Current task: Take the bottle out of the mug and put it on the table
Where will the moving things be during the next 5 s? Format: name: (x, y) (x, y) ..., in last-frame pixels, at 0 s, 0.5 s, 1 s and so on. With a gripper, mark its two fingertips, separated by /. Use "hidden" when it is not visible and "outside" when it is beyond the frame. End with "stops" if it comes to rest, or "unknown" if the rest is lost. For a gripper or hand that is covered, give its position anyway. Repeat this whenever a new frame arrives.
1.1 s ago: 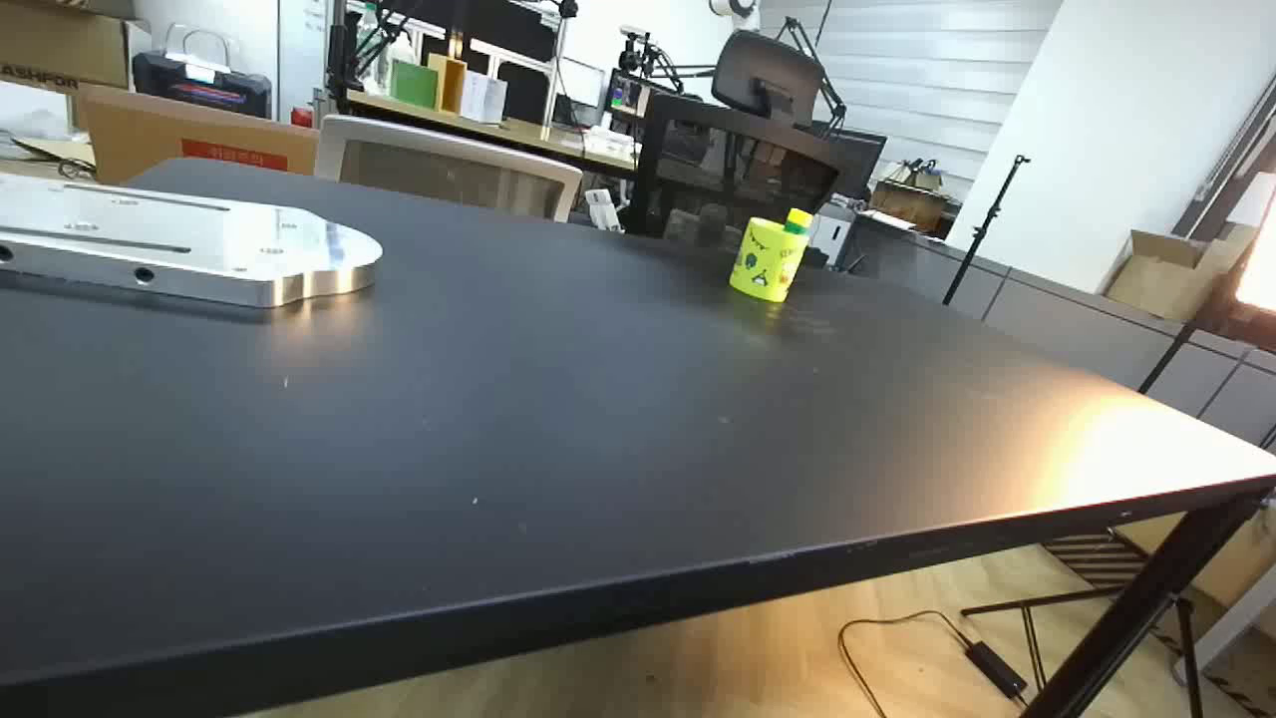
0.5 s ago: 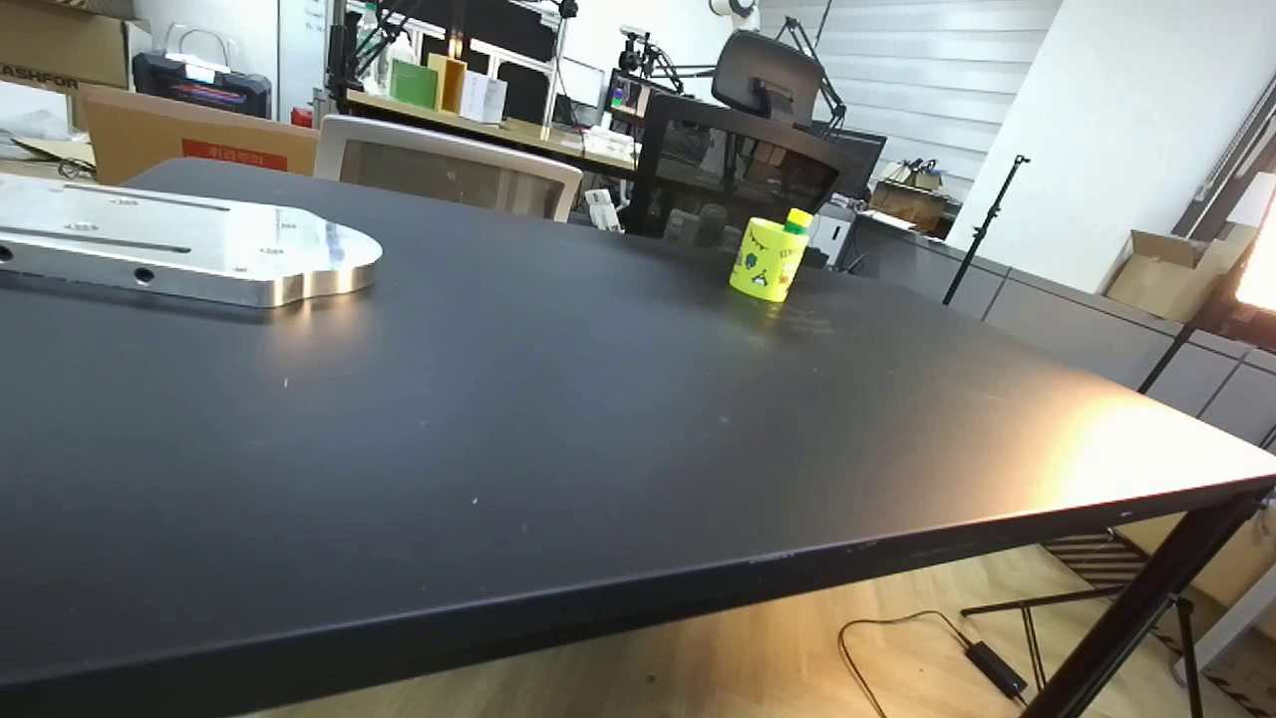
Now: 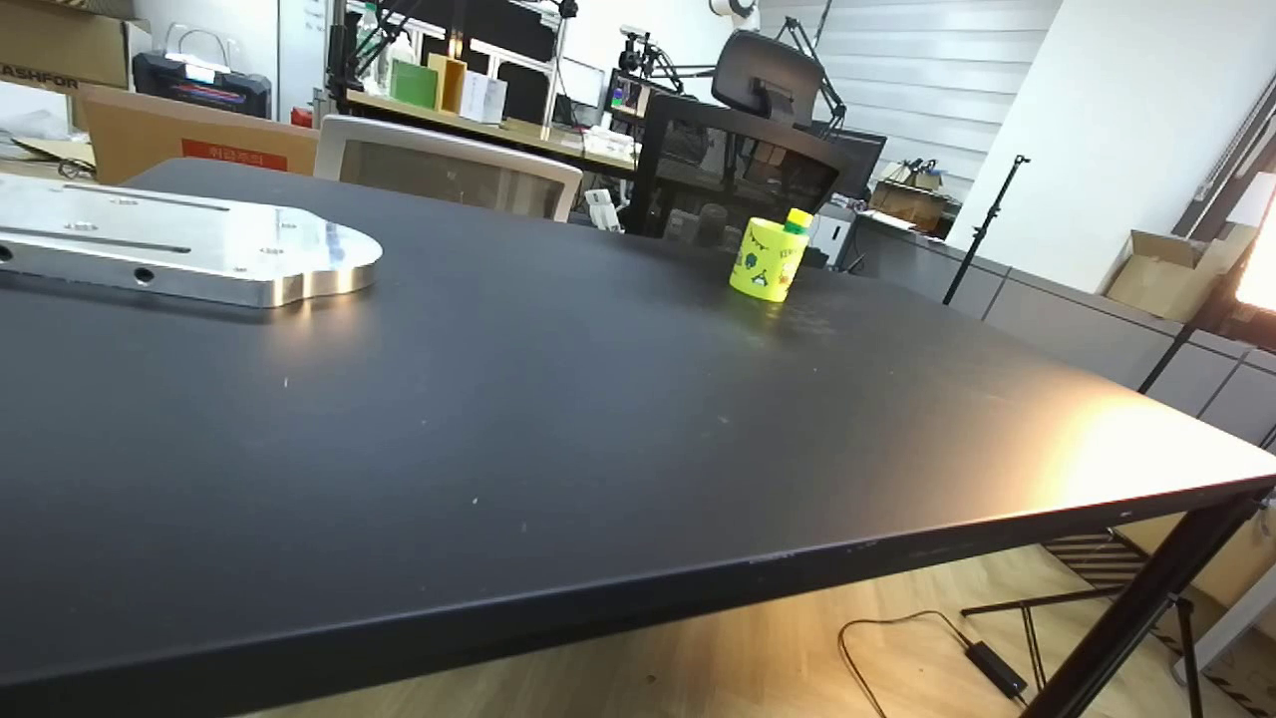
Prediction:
gripper: outside (1245, 26)/outside (1081, 58)/(1041, 29) (952, 74)/(911, 52) (947, 78)/(906, 57) (884, 102)/(837, 81) (861, 170)/(813, 152) (845, 205)/(797, 187) (830, 227)/(790, 213) (809, 237)/(790, 231) (809, 214)/(793, 207)

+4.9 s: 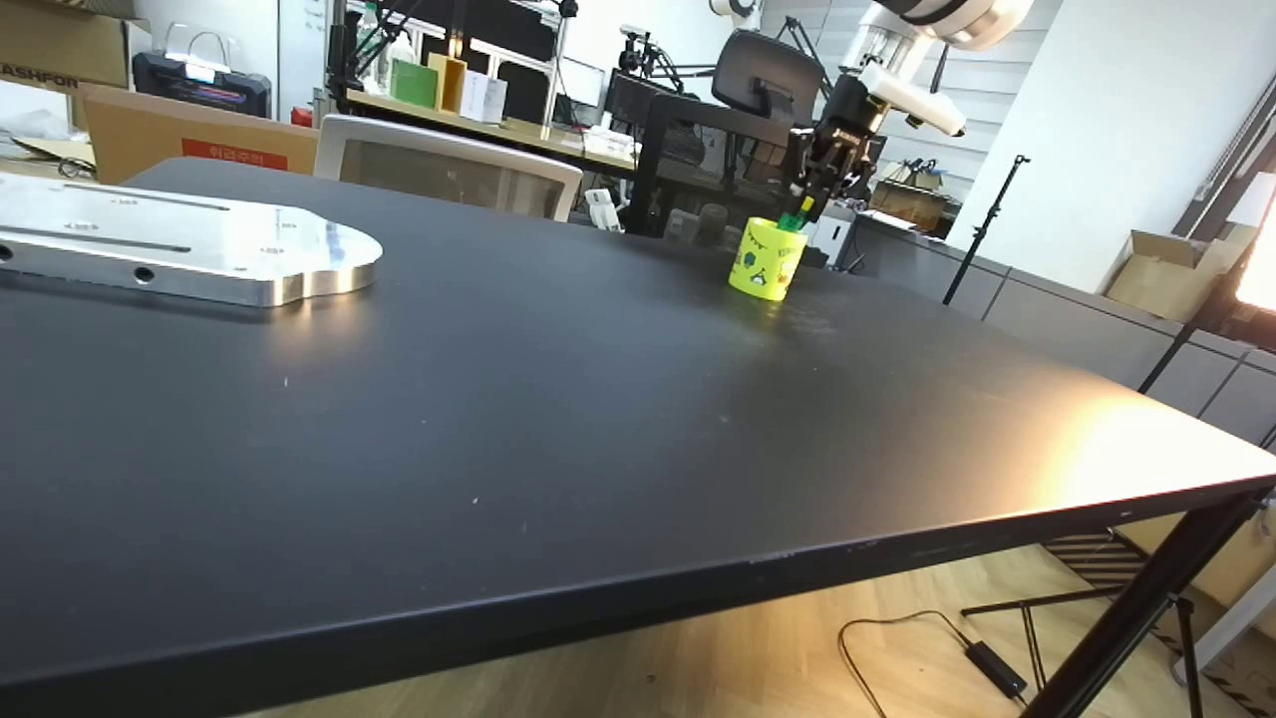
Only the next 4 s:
green and yellow bottle: (786, 237) (820, 162) (923, 88) (961, 170) (999, 252) (1036, 331) (1058, 351) (1071, 360) (1075, 363)
gripper: (808, 221)/(792, 215) (847, 145)/(831, 137) (955, 73)/(941, 63) (1060, 162)/(1046, 155) (1067, 262)/(1052, 259) (1071, 313)/(1054, 311) (1098, 336)/(1080, 334) (1108, 339)/(1090, 337) (1123, 339)/(1091, 337)

